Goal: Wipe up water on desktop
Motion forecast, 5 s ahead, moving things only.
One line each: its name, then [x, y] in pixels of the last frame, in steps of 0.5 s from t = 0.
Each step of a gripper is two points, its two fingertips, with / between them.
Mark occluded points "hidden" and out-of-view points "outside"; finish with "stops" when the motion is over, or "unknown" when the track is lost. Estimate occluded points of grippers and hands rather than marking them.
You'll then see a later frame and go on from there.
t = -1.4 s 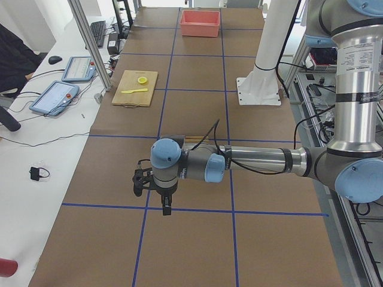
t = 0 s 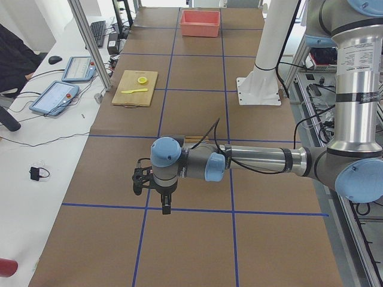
robot's left gripper: [166, 210]/[166, 188] [166, 210]/[166, 188] [165, 209]/[165, 187] [156, 195]/[159, 174] [152, 175]/[154, 155] [163, 155]/[162, 137] [169, 150]/[167, 133] [170, 146]/[169, 130] [171, 147]/[171, 134] [172, 146]/[172, 136] [173, 143]/[173, 140]

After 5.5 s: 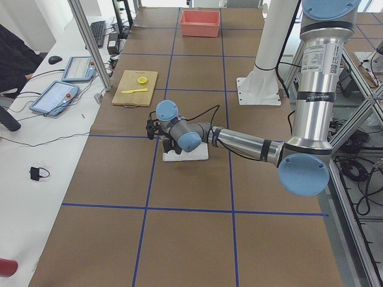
dark grey cloth: [172, 144] [165, 135] [159, 126] [156, 111] [156, 90] [162, 81] [170, 74] [177, 69] [182, 66] [186, 62] [187, 63]
robot's left gripper: [174, 141]/[174, 140] [170, 137]/[170, 136] [160, 125]/[160, 124] [151, 101]/[151, 101] [153, 81]/[153, 80] [160, 72]/[160, 72] [169, 65]/[169, 65] [176, 60]/[176, 60] [181, 55]/[181, 54] [186, 53]/[185, 53] [187, 54]/[187, 53]
robot's right gripper: [188, 6]/[189, 2] [188, 6]/[189, 2] [188, 6]/[189, 2] [183, 5]/[183, 1] [180, 10]/[178, 7] [180, 19]/[176, 16] [185, 35]/[178, 33] [191, 50]/[182, 48] [192, 52]/[183, 50] [193, 54]/[185, 52] [191, 55]/[187, 54]

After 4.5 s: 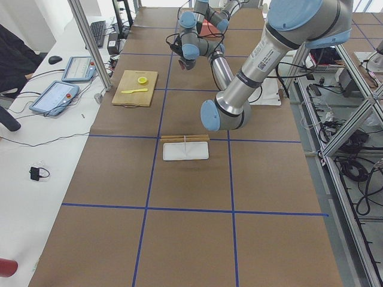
dark grey cloth: [187, 62] [187, 63] [187, 63] [188, 64] hidden hidden hidden hidden [185, 46] [191, 48] [202, 53]
robot's left gripper: [186, 53]/[186, 53] [187, 54]/[187, 53] [187, 54]/[187, 54] [188, 55]/[186, 53] [188, 60]/[178, 51] [178, 69]/[171, 56] [167, 81]/[164, 68] [161, 98]/[163, 87] [147, 122]/[154, 110] [143, 129]/[151, 117] [139, 132]/[147, 120]
robot's right gripper: [193, 54]/[185, 52] [191, 55]/[187, 54] [189, 55]/[189, 55] [189, 55]/[189, 55] [188, 50]/[188, 49] [182, 37]/[182, 37] [179, 31]/[178, 30] [177, 29]/[177, 29] [183, 40]/[183, 40] [197, 48]/[197, 48] [214, 55]/[214, 55]

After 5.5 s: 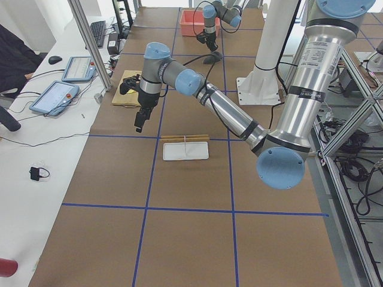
dark grey cloth: [213, 57] [204, 54] [196, 50] [190, 49] [198, 56] [199, 58] [193, 56] [186, 53] [181, 46] [178, 33] [177, 20]
robot's left gripper: [139, 132]/[147, 120] [139, 130]/[146, 118] [139, 130]/[146, 118] [138, 132]/[146, 120] [138, 134]/[146, 122] [137, 134]/[144, 122] [136, 133]/[144, 121] [136, 132]/[144, 120] [136, 133]/[144, 121] [136, 136]/[144, 124] [140, 157]/[148, 143]
robot's right gripper: [212, 56]/[212, 55] [199, 48]/[199, 48] [186, 41]/[186, 41] [185, 45]/[185, 45] [194, 53]/[194, 53] [205, 59]/[205, 59] [200, 58]/[199, 57] [186, 52]/[185, 52] [176, 43]/[176, 43] [171, 29]/[171, 29] [178, 14]/[178, 14]

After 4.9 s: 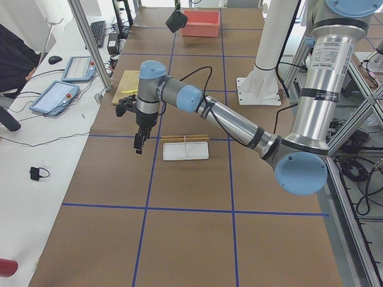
dark grey cloth: [176, 21] [186, 15] [195, 10] [198, 18] [200, 24] stops
robot's left gripper: [139, 153]/[146, 139] [159, 198]/[167, 179] [169, 216]/[175, 195] [168, 218]/[174, 196] [167, 211]/[171, 190] [168, 214]/[171, 192] stops
robot's right gripper: [177, 15]/[177, 15] [186, 5]/[186, 5] [196, 5]/[196, 4] [200, 6]/[199, 5] [197, 8]/[195, 4] [195, 9]/[194, 4] [192, 9]/[191, 5] [187, 9]/[189, 5] stops

